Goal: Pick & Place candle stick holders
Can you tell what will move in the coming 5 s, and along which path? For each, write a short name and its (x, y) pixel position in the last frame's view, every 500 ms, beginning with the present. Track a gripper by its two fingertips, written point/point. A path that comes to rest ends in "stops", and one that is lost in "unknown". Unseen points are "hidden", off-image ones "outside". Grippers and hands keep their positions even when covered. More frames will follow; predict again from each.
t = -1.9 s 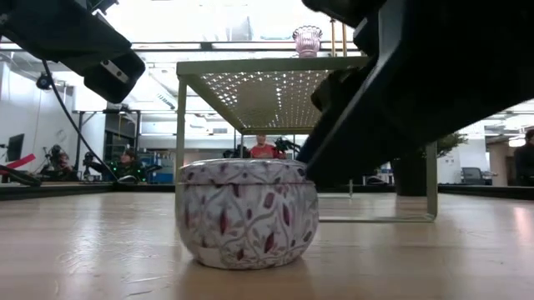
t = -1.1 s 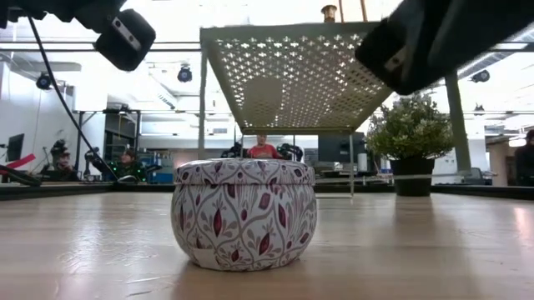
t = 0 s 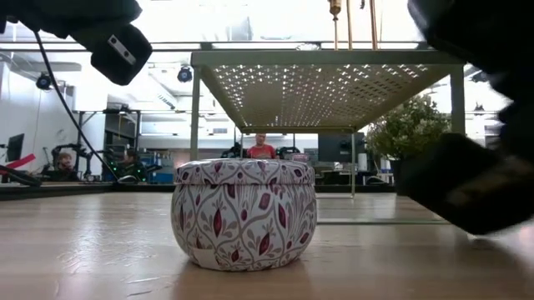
round floral patterned tin: (244, 215) (244, 215) (244, 215) (244, 215) (244, 215) (244, 215) (245, 216) (245, 218) (250, 217) (260, 78) hidden
robot's left gripper: outside outside outside outside (200, 10)/outside (254, 70)/outside (263, 148)/(255, 102) (266, 155)/(258, 121) (267, 178)/(262, 169) (281, 83)/outside outside

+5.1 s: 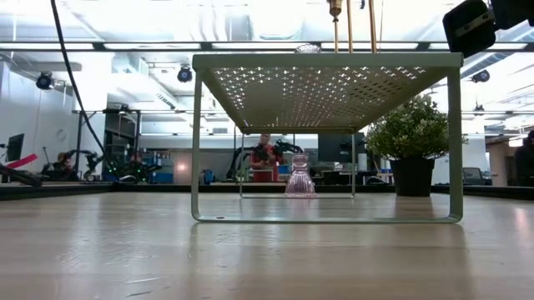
round floral patterned tin: hidden (259, 28) (258, 45) (257, 62) (257, 68) stops
robot's left gripper: outside (258, 25)/outside (250, 66)/(266, 44) (251, 70)/(267, 48) (250, 57)/(266, 27) (203, 26)/outside (185, 30)/(189, 20) (172, 30)/(172, 30) (146, 45)/(146, 44) (137, 53)/(137, 53) (137, 53)/(137, 53)
robot's right gripper: outside outside outside outside outside outside outside outside outside (337, 50)/(337, 50) (324, 94)/(324, 94)

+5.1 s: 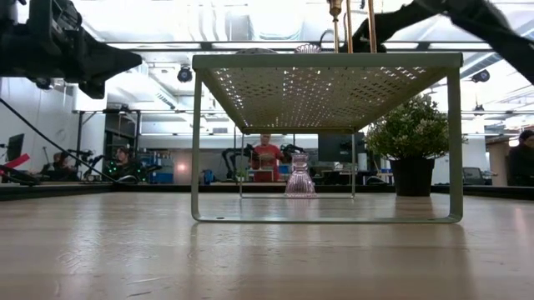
robot's right gripper: (322, 101)/(322, 102) (314, 116)/(312, 122) (320, 126)/(314, 137) (314, 134)/(307, 143) (305, 141)/(299, 149) (298, 148)/(292, 155) (296, 156)/(290, 162) (295, 162)/(293, 164) (295, 161)/(295, 161) (297, 152)/(297, 152) (300, 150)/(300, 150)

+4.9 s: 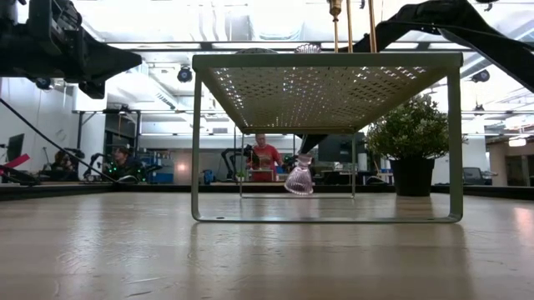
pink ribbed glass candlestick holder: (300, 175) (304, 158) (311, 137) hidden hidden hidden (385, 67) (411, 55) (447, 38) (486, 0) hidden
robot's right gripper: (298, 151)/(298, 151) (300, 141)/(300, 141) (309, 117)/(309, 117) (321, 103)/(321, 103) (331, 75)/(331, 75) (350, 57)/(350, 58) (375, 45)/(375, 45) (396, 33)/(396, 34) (425, 15)/(425, 15) outside outside

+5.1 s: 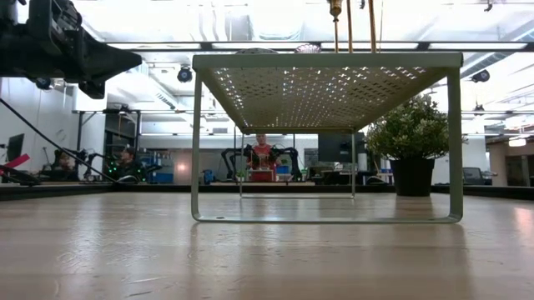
pink ribbed glass candlestick holder: hidden hidden hidden hidden hidden (317, 0) (330, 0) (330, 0) (326, 5) (324, 14) (321, 24)

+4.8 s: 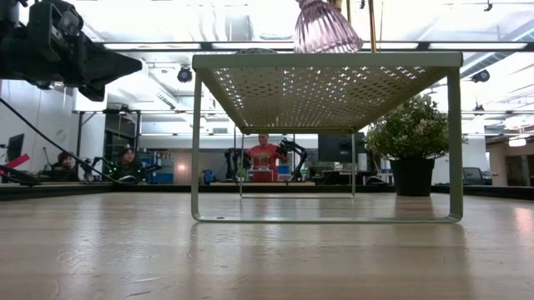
pink ribbed glass candlestick holder: (322, 21) (319, 30) stops
robot's right gripper: outside outside outside outside/(323, 1) outside/(333, 6) outside outside outside outside outside outside

